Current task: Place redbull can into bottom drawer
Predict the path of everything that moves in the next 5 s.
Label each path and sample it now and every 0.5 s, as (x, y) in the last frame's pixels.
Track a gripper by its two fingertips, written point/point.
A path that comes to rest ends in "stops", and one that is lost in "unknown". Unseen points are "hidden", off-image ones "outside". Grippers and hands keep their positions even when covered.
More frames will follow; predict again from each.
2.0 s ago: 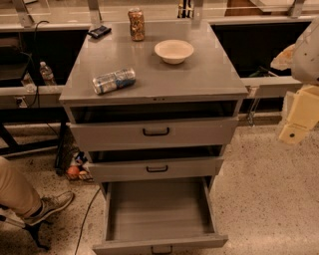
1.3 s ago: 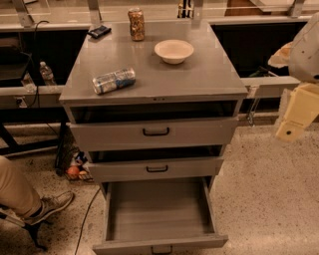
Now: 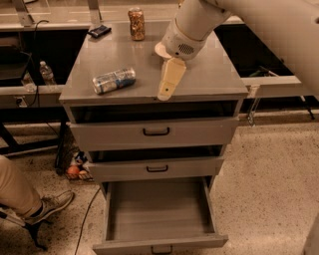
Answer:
silver and blue Red Bull can: (114, 81) (114, 81) (114, 81) (114, 81) (114, 81) (114, 81) (114, 81) (117, 86) (123, 83) (131, 80) (137, 81)
robot gripper with yellow fingers: (162, 98)/(157, 49) (160, 97)/(157, 44) (147, 94)/(139, 39) (133, 93)/(118, 38) (128, 98)/(109, 47) (126, 101)/(106, 55) (125, 103)/(106, 65) (120, 100)/(111, 78) (124, 95)/(117, 77) (132, 91)/(124, 73) (138, 92)/(131, 74)

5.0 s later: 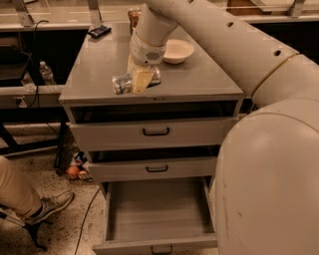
silver and blue Red Bull can: (137, 81) (141, 100) (145, 120) (148, 139) (150, 154) (151, 169) (152, 189) (151, 195) (151, 202) (151, 205) (152, 208)
robot gripper with yellow fingers: (138, 92)/(131, 74) (141, 112)/(136, 94) (144, 132)/(141, 113) (146, 151)/(145, 132) (147, 166)/(147, 147) (148, 180)/(148, 162) (148, 199)/(150, 182) (147, 205)/(150, 188) (146, 211)/(150, 195) (147, 213)/(151, 198) (148, 215)/(152, 200)

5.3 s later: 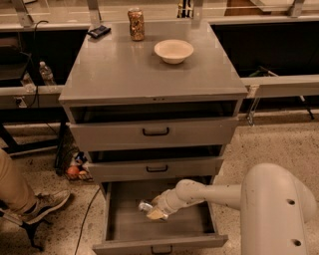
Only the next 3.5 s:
silver and blue Red Bull can: (153, 210) (153, 213) (153, 216) (151, 217) (148, 216) stops
robot gripper with yellow fingers: (149, 217)/(153, 202) (149, 219)/(154, 205) (148, 221)/(154, 207) (145, 221)/(152, 209) (142, 222)/(150, 208) (138, 226)/(150, 204) (144, 223)/(157, 198) (151, 218)/(163, 194)

